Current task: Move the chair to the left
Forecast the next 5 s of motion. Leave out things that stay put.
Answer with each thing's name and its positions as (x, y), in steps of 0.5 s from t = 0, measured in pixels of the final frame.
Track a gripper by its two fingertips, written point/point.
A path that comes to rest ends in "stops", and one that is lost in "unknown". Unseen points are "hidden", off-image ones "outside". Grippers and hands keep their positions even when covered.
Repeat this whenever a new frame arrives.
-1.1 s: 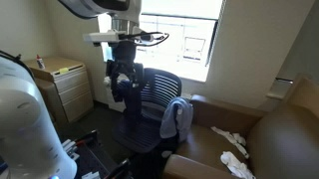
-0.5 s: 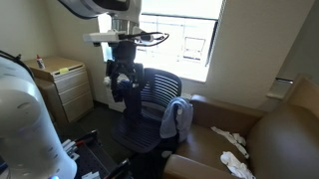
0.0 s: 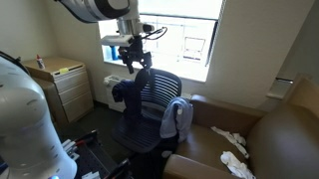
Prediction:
gripper: (148, 76)/(133, 73) (153, 78)/(141, 74) (155, 78)/(145, 75) (160, 87)/(151, 83) (156, 101)/(150, 96) (154, 117)/(150, 109) (161, 108)/(155, 101) (167, 106)/(159, 101) (192, 93)/(183, 88) (199, 101)/(191, 94) (197, 105)/(190, 98)

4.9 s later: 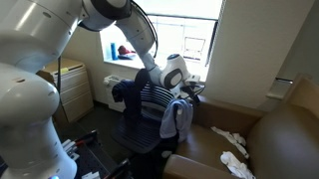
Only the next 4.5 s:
black office chair: (147, 115) (147, 115) (147, 115) (147, 115) (145, 114) (140, 112) (133, 108) (125, 108) stops
light blue shirt: (177, 119) (177, 119) (177, 119) (176, 119) (173, 119) (165, 117) (152, 113) (140, 111) stops
dark navy garment: (129, 98) (129, 98) (129, 98) (128, 98) (128, 97) (125, 94) (122, 90) (118, 87) stops
gripper: (198, 104)/(192, 97) (188, 110)/(182, 103) (188, 111)/(182, 104) (190, 117)/(184, 110) (185, 118)/(179, 110) (173, 116)/(168, 109) (158, 110)/(153, 103) (143, 104)/(136, 96) (135, 96)/(129, 87) (135, 93)/(128, 85)

